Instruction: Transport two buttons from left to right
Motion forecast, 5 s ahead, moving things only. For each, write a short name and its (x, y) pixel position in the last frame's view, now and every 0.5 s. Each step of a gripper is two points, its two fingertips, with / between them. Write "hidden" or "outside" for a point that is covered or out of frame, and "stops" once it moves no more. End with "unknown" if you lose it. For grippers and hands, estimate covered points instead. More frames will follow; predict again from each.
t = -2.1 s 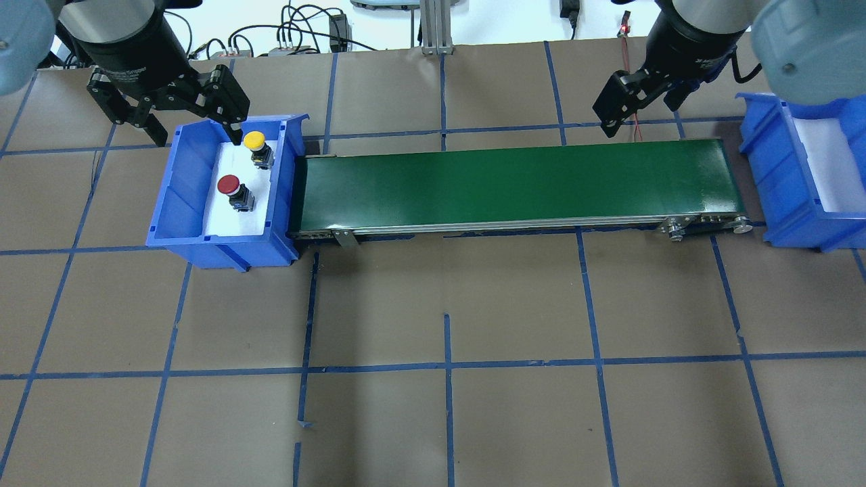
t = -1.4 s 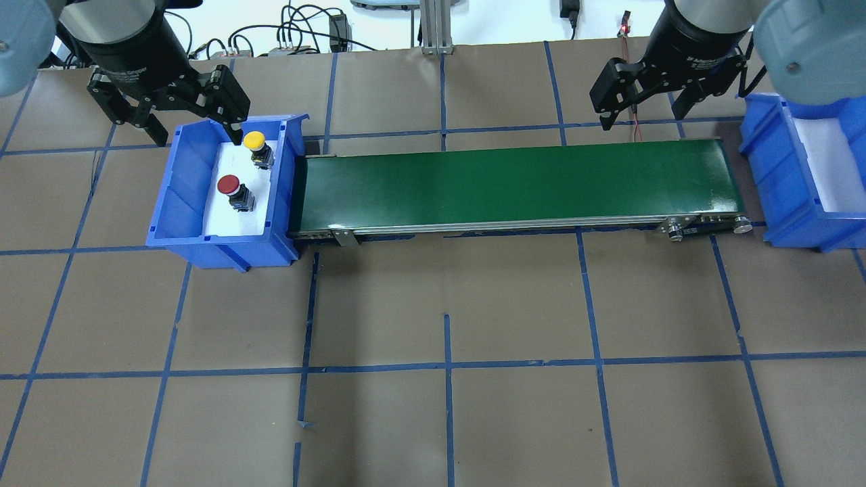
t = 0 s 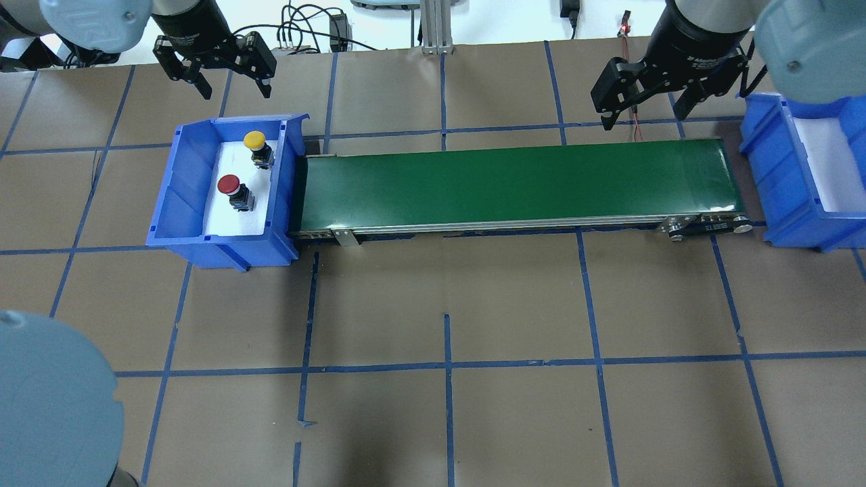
yellow push button: (258, 150) (258, 150) (258, 150) (258, 150) (258, 150) (250, 141) (237, 126) (245, 122) (286, 135) (323, 151) (337, 168)
robot's left gripper: (209, 94)/(263, 93) (207, 103)/(255, 101) (224, 122)/(269, 117) (227, 137)/(271, 134) (232, 146)/(271, 143) (241, 154)/(266, 152) (234, 142)/(251, 141) (221, 113)/(239, 114) (275, 117)/(293, 122) (317, 150)/(330, 159) (326, 162)/(334, 175)

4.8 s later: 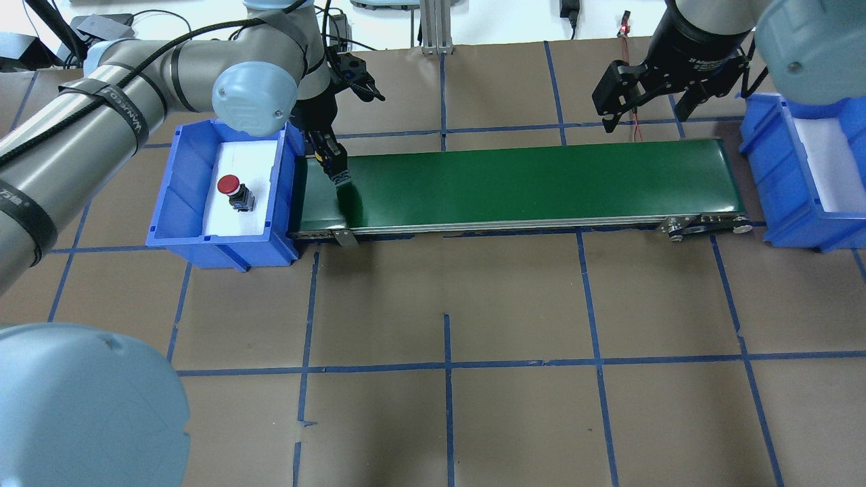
yellow push button: (333, 165) (345, 174) (354, 178) (362, 181) (369, 181) (377, 180) (383, 180) (392, 180) (399, 179) (403, 179) (411, 179)
red push button: (235, 192) (235, 192) (235, 192) (235, 192) (235, 192) (235, 192) (235, 192) (235, 192) (228, 167) (255, 139) (314, 147)
robot's left gripper: (323, 160)/(332, 172) (336, 167)/(343, 181) (334, 154)/(349, 186) (284, 124)/(309, 158) (206, 132)/(246, 148) (205, 163)/(248, 166) (207, 183)/(247, 183) (222, 191)/(246, 190) (218, 171)/(238, 170) (257, 126)/(279, 129) (324, 145)/(340, 155)

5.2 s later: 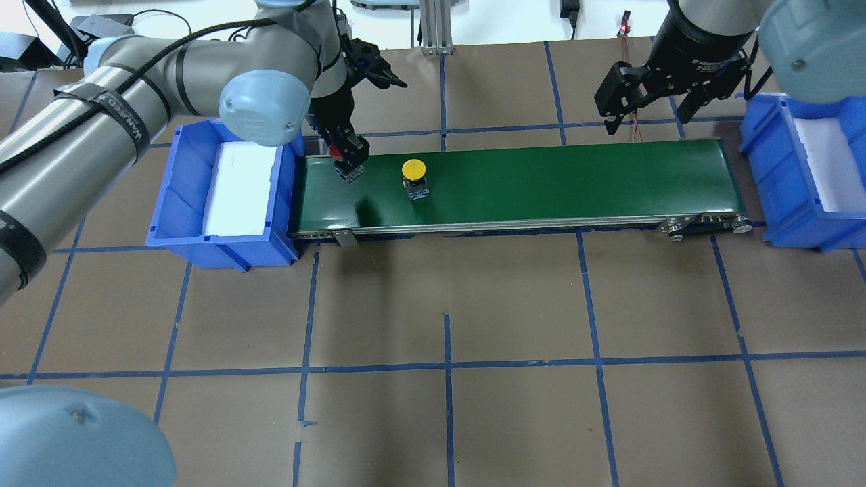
yellow push button: (415, 179) (422, 179) (429, 179) (436, 178) (442, 177) (449, 177) (456, 177) (462, 177) (468, 177) (475, 176) (483, 176)
red push button: (345, 160) (343, 169) (345, 177) (349, 181) (355, 181) (361, 181) (368, 180) (375, 180) (381, 180) (387, 180) (395, 180)
robot's left gripper: (337, 153)/(351, 166) (338, 163)/(346, 179) (334, 166)/(341, 183) (325, 138)/(343, 176) (284, 106)/(317, 140) (179, 113)/(236, 129) (157, 148)/(223, 150) (174, 156)/(240, 155) stops
robot's right gripper: (611, 129)/(677, 120) (612, 129)/(678, 120) (612, 129)/(679, 120) (612, 129)/(679, 120) (612, 131)/(678, 120) (612, 131)/(678, 120) (614, 132)/(680, 121) (615, 134)/(680, 123) (614, 137)/(679, 126) (625, 138)/(688, 124) (660, 136)/(717, 110)

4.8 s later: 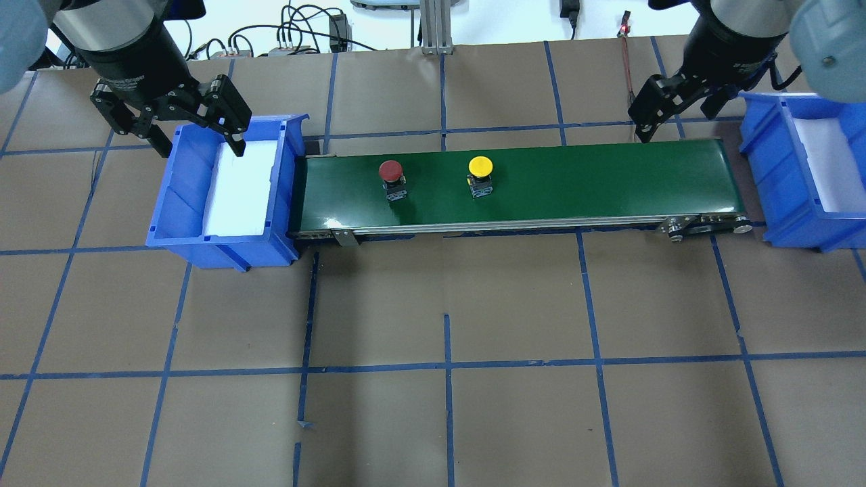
yellow push button: (480, 176) (488, 175) (495, 175) (502, 175) (508, 174) (514, 174) (522, 174) (530, 174) (537, 173) (545, 173) (551, 173)
red push button: (392, 180) (400, 179) (407, 179) (414, 179) (420, 179) (426, 179) (433, 179) (440, 178) (447, 177) (455, 177) (463, 177)
robot's right gripper: (643, 137)/(703, 115) (685, 139)/(729, 102) (692, 151)/(708, 106) (688, 155)/(683, 109) (689, 173)/(676, 130) (688, 174)/(675, 130) (687, 173)/(675, 129) (687, 171)/(675, 127) (688, 169)/(675, 124) stops

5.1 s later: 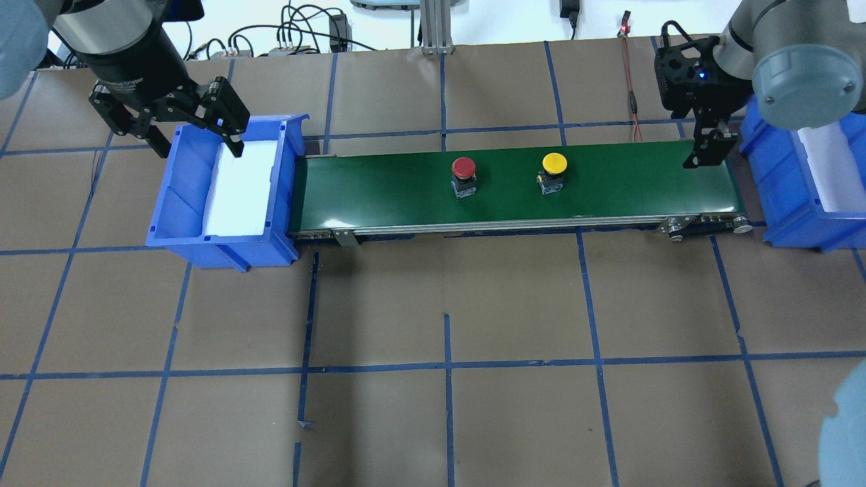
yellow push button: (552, 173) (559, 172) (567, 172) (575, 172) (582, 172) (589, 172) (596, 171) (602, 171) (610, 170) (618, 170) (626, 169)
red push button: (464, 177) (471, 176) (479, 176) (486, 176) (493, 176) (499, 176) (505, 175) (512, 175) (520, 174) (529, 174) (537, 173)
robot's right gripper: (689, 165)/(678, 119) (689, 164)/(678, 119) (690, 165)/(680, 119) (690, 165)/(680, 119) (689, 165)/(679, 120) (688, 168)/(678, 123) (687, 170)/(677, 125) (686, 173)/(675, 128) (682, 175)/(671, 131) stops

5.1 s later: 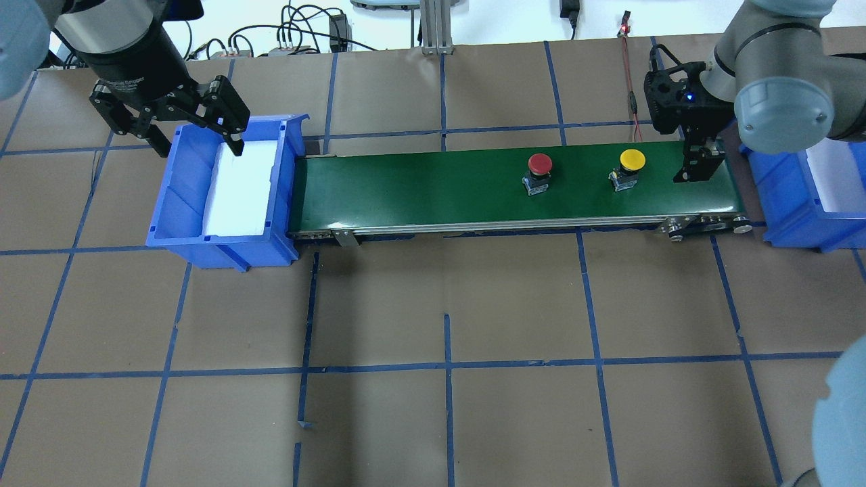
yellow push button: (628, 169) (635, 169) (642, 169) (649, 167) (657, 165) (667, 158) (710, 138) (836, 118) (863, 140) (841, 154) (839, 160)
red push button: (539, 173) (545, 173) (551, 173) (560, 173) (569, 172) (576, 172) (582, 172) (594, 170) (601, 170) (610, 170) (617, 169)
robot's right gripper: (679, 179)/(667, 135) (676, 181)/(665, 138) (672, 185)/(662, 142) (668, 186)/(658, 144) (667, 182)/(660, 149) (670, 165)/(667, 147) (732, 131)/(731, 113) (845, 125)/(847, 106) outside (842, 163)/(844, 148) (841, 171)/(844, 144)

